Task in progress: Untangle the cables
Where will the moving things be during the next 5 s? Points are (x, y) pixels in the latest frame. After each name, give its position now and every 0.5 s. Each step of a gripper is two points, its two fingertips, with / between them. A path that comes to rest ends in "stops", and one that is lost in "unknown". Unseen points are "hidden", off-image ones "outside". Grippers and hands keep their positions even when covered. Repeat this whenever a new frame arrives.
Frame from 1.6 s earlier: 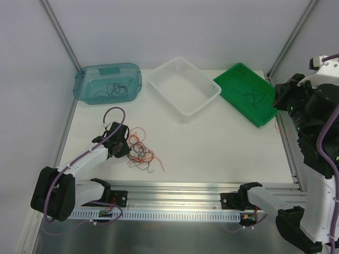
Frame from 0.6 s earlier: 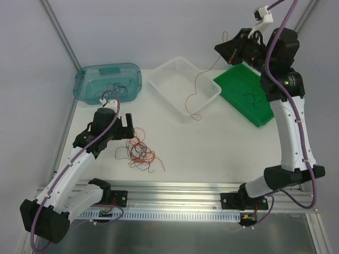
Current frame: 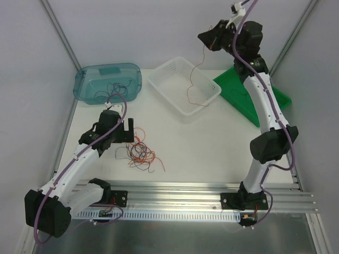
orange cable: (198, 74) (193, 80) (188, 86) (185, 91) (184, 91) (184, 91) (185, 91) (185, 89) (184, 85) (182, 92) (182, 92)
robot's left gripper: (114, 135)/(133, 135) (114, 135)/(133, 136) (114, 135)/(133, 136) (114, 135)/(133, 136) (114, 136)/(133, 137) (114, 136)/(133, 137) (114, 136)/(133, 137) (114, 136)/(133, 137) (114, 136)/(133, 137) (114, 136)/(133, 137) (121, 145)/(138, 144)
robot's right gripper: (199, 35)/(199, 35) (185, 82)/(197, 83) (199, 103)/(207, 99) (200, 107)/(205, 103) (202, 106)/(205, 103) (200, 103)/(203, 100) (200, 103)/(201, 102) (202, 103)/(202, 103) (196, 81)/(197, 80) (182, 93)/(191, 88) (157, 145)/(165, 140)

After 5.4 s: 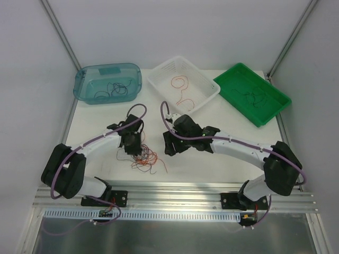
orange cable: (142, 152) (168, 155) (164, 155) (163, 153) (172, 138) (188, 120) (204, 121) (183, 152) (182, 159) stops
orange cable: (147, 159) (171, 166) (167, 166) (165, 164) (158, 154) (150, 144) (150, 148) (148, 146) (150, 148) stops
dark purple cable: (138, 155) (161, 158) (158, 159) (156, 158) (145, 154) (133, 149) (133, 148) (133, 149) (136, 151) stops
black cable: (141, 158) (164, 161) (161, 162) (159, 161) (148, 156) (136, 151) (138, 149) (138, 151) (141, 153) stops
dark purple cable: (140, 156) (163, 159) (159, 160) (158, 159) (147, 155) (135, 151) (135, 150) (135, 151) (139, 153) stops
robot's left gripper: (138, 154)/(141, 154) (159, 156)/(160, 156) (157, 157)/(158, 157) (156, 156)/(156, 156) (129, 143)/(129, 143) (121, 146)/(121, 146) (119, 149)/(120, 149) (125, 142)/(126, 141) (129, 145)/(143, 143) (132, 149)/(142, 146) (135, 148)/(145, 145)
robot's right gripper: (165, 152)/(175, 148) (180, 142)/(189, 139) (167, 147)/(175, 144) (167, 147)/(167, 147) (211, 116)/(211, 116) (253, 91)/(253, 91) (287, 89)/(287, 89) (229, 137)/(235, 138) (189, 148)/(200, 143) (150, 150)/(156, 145) (147, 148)/(147, 147)

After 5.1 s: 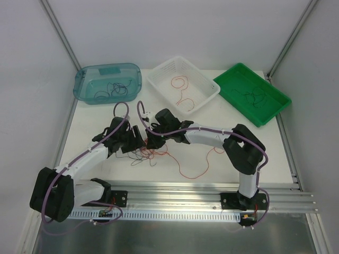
orange cable: (182, 159) (182, 159) (186, 148) (203, 135) (217, 149) (219, 161) (216, 159) (214, 120) (199, 100) (185, 88) (184, 88)
dark purple cable: (136, 152) (139, 152) (141, 148) (139, 145) (138, 143) stops
black cable: (141, 153) (143, 153) (144, 150) (142, 147) (141, 144) stops
dark purple cable: (139, 153) (141, 153) (143, 150) (142, 148) stops
robot's left gripper: (136, 148)/(145, 145) (143, 147)/(145, 146) (142, 148)/(143, 148) (137, 147)/(138, 147) (132, 137)/(137, 135) (127, 132)/(143, 131) (119, 136)/(136, 138) (115, 136)/(133, 137) stops
robot's right gripper: (147, 148)/(147, 148) (147, 147)/(147, 147) (162, 130)/(162, 130) (223, 101)/(223, 101) (219, 132)/(219, 132) (220, 150)/(235, 152) (224, 151)/(225, 152) (224, 113)/(224, 113) (207, 65)/(207, 65) (188, 74)/(198, 72) (170, 102)/(183, 97)

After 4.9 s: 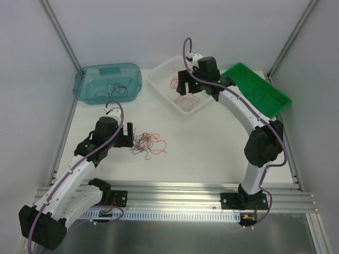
orange cable: (151, 144) (151, 144) (151, 144) (151, 144) (203, 125) (224, 120) (217, 113) (208, 89) (195, 91) (183, 92) (181, 92)
dark purple cable: (139, 142) (139, 142) (139, 142) (138, 141) (131, 137) (128, 136) (131, 140) stops
black cable: (141, 143) (141, 143) (141, 143) (140, 142) (133, 138) (130, 137) (133, 140) stops
dark purple cable: (141, 146) (141, 146) (141, 145) (140, 145) (133, 141) (129, 140) (132, 143) stops
robot's left gripper: (115, 136)/(133, 138) (121, 142)/(138, 143) (126, 144)/(140, 144) (133, 143)/(134, 143) (124, 139)/(125, 139) (120, 139)/(120, 139) (132, 141)/(139, 140) (128, 138)/(144, 138) (127, 137)/(144, 137) (126, 137)/(143, 137) (128, 141)/(138, 140)
robot's right gripper: (178, 91)/(191, 87) (155, 141)/(165, 135) (151, 143)/(160, 137) (158, 140)/(158, 140) (210, 111)/(210, 111) (244, 103)/(244, 103) (227, 99)/(227, 99) (214, 48)/(214, 48) (194, 51)/(194, 51) (188, 82)/(200, 81) (189, 120)/(202, 115)

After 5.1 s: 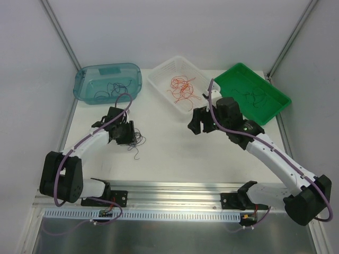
dark purple cable: (133, 139) (166, 144) (168, 142) (166, 150) (167, 150) (167, 151) (168, 136) (154, 138) (95, 136) (94, 138) (107, 106)
black cable: (136, 139) (169, 144) (170, 142) (169, 150) (170, 151) (170, 151) (200, 134) (220, 136) (234, 131) (209, 148) (207, 156)
dark purple cable: (135, 143) (166, 148) (168, 144) (166, 154) (167, 156) (167, 157) (193, 148) (192, 165) (191, 167) stops
robot's left gripper: (130, 142)/(136, 141) (165, 145)/(166, 145) (169, 143)/(170, 143) (165, 154)/(166, 154) (168, 153)/(168, 153) (169, 153)/(169, 154) (141, 137)/(141, 137) (103, 133)/(103, 132) (86, 135)/(87, 134) (97, 122)/(98, 122) (92, 86)/(93, 86)
robot's right gripper: (189, 126)/(201, 121) (192, 140)/(204, 135) (195, 149)/(207, 143) (179, 155)/(187, 147) (169, 153)/(175, 144) (173, 147)/(173, 147) (217, 130)/(217, 130) (237, 127)/(237, 127) (246, 124)/(246, 124) (215, 149)/(217, 150) (202, 151)/(218, 151)

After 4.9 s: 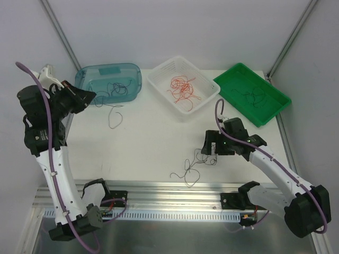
dark purple cable: (108, 110) (97, 82) (108, 88) (112, 88) stops
black cable: (207, 157) (203, 154) (203, 154) (203, 154) (203, 154) (205, 155) (206, 153) (200, 136) (218, 105) (196, 111) (219, 119)
dark purple cable: (190, 168) (190, 168) (190, 168) (190, 168) (190, 168) (190, 168) (190, 168) (188, 163) (180, 145) stops
robot's left gripper: (94, 92)/(94, 92) (84, 50)/(84, 50) (91, 54)/(93, 52) (90, 78)/(105, 69) (117, 122)/(132, 118) (123, 141)/(137, 138) (122, 140)/(137, 137) (122, 140)/(137, 137) (123, 140)/(137, 137) (126, 140)/(140, 139) (126, 140)/(140, 139)
robot's right gripper: (202, 152)/(218, 152) (202, 153)/(217, 151) (204, 152)/(221, 150) (206, 151)/(223, 149) (202, 150)/(217, 149) (190, 154)/(202, 149) (188, 153)/(189, 152) (176, 127)/(176, 127) (207, 91)/(207, 91) (200, 105)/(200, 105) (218, 93)/(218, 93)

